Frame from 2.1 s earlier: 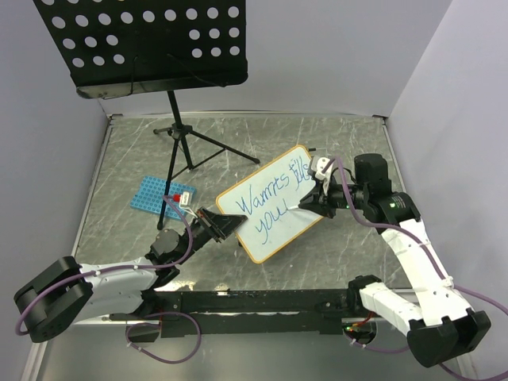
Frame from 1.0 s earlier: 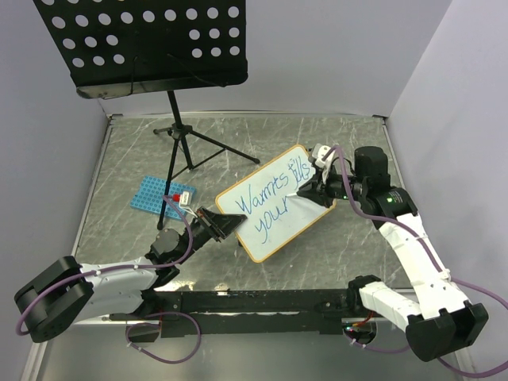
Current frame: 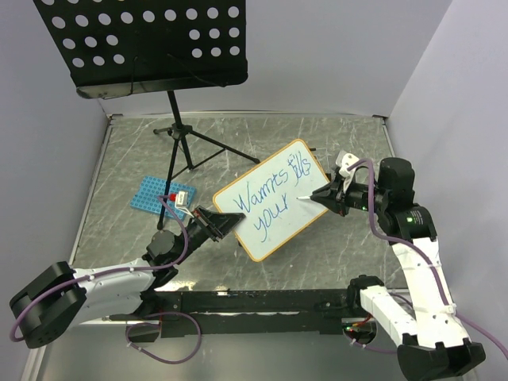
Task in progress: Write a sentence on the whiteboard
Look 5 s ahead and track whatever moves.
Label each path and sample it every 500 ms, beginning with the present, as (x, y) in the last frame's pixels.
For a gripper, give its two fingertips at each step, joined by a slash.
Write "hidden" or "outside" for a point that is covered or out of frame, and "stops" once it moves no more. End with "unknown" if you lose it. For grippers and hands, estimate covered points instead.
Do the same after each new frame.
white marker: (312, 198) (311, 198) (309, 200) (309, 202) (308, 201) (309, 199) (311, 197) (312, 190) (310, 187) stops
robot's right gripper: (311, 196)/(313, 192) (310, 196)/(311, 193) (309, 199)/(310, 196) (308, 200)/(309, 197) (308, 199)/(309, 195) (308, 197)/(310, 194) (310, 195)/(311, 192) (311, 189)/(312, 186) (306, 181)/(308, 178) (306, 180)/(308, 177) (308, 195)/(310, 192)

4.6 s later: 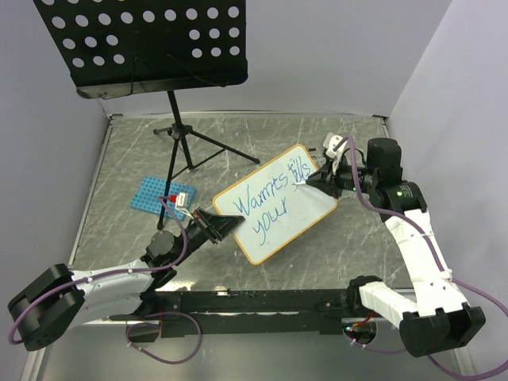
white marker: (307, 183) (307, 186) (307, 190) (307, 193) (308, 194) (308, 195) (309, 196) (310, 196) stops
robot's right gripper: (307, 181)/(308, 178) (309, 197)/(310, 194) (308, 195)/(309, 192) (304, 192)/(305, 189) (306, 200)/(307, 197) (307, 196)/(309, 193) (307, 196)/(309, 193) (308, 198)/(310, 195) (310, 194)/(312, 191) stops

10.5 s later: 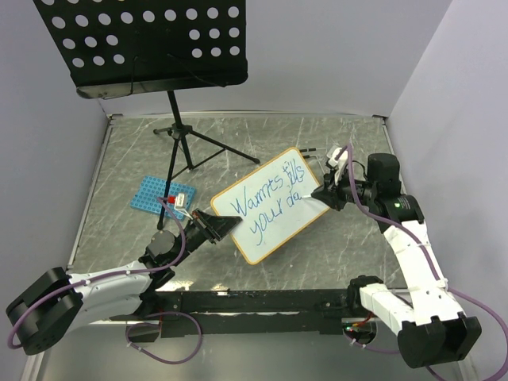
white marker: (314, 195) (313, 187) (314, 193) (314, 190) (314, 185) (314, 203) (309, 200) (318, 191) (324, 185) stops
robot's right gripper: (312, 194)/(314, 191) (311, 185)/(313, 183) (312, 192)/(314, 190) (313, 187)/(315, 185) (312, 183)/(314, 181) (313, 201)/(314, 198) (307, 199)/(308, 196) (317, 185)/(319, 183) (325, 183)/(326, 180) stops

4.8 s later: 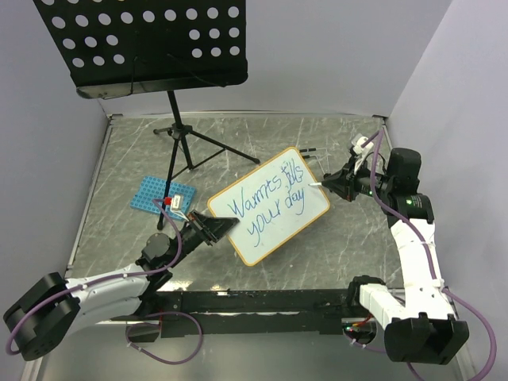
yellow-framed whiteboard: (268, 206) (269, 206) (269, 206) (268, 206) (267, 204) (264, 188) (285, 162) (297, 154) (302, 157) (300, 159) (300, 161)
white marker: (324, 184) (324, 184) (324, 184) (324, 184) (324, 186) (333, 190) stops
robot's left gripper: (237, 218)/(237, 218) (237, 218)/(238, 218) (237, 218)/(237, 218) (237, 218)/(237, 218) (235, 217)/(235, 217) (231, 198)/(231, 198) (258, 168)/(258, 168) (273, 149)/(273, 150) (276, 157)/(276, 157) (275, 159)/(276, 159) (272, 162)/(275, 164)
robot's right gripper: (323, 182)/(324, 179) (322, 181)/(324, 179) (322, 182)/(324, 179) (323, 182)/(325, 179) (323, 184)/(325, 181) (334, 187)/(336, 185) stops

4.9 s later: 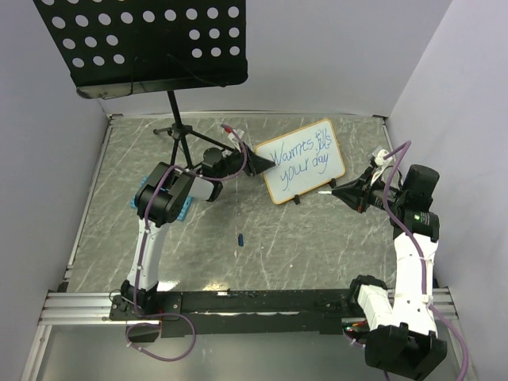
white marker: (333, 193) (333, 193) (333, 193) (333, 193) (333, 193) (333, 193) (333, 193) (333, 193) (332, 193) (319, 200) (301, 210)
robot's left gripper: (272, 162)/(275, 164) (265, 158)/(274, 163) (245, 168)/(262, 173) (226, 214)/(244, 213) (229, 246)/(249, 246) (234, 242)/(244, 243) (239, 239)/(246, 240) (241, 238)/(245, 239) (242, 236)/(245, 237) (245, 238)/(247, 239) (250, 239)/(252, 240)
robot's right gripper: (333, 190)/(335, 188) (333, 190)/(335, 188) (333, 190)/(335, 188) (333, 191)/(335, 188) (333, 191)/(335, 189) (333, 191)/(335, 189) (333, 191)/(335, 189) (333, 191)/(335, 189) (333, 191)/(335, 189) (317, 198)/(318, 196) (300, 208)/(301, 206)

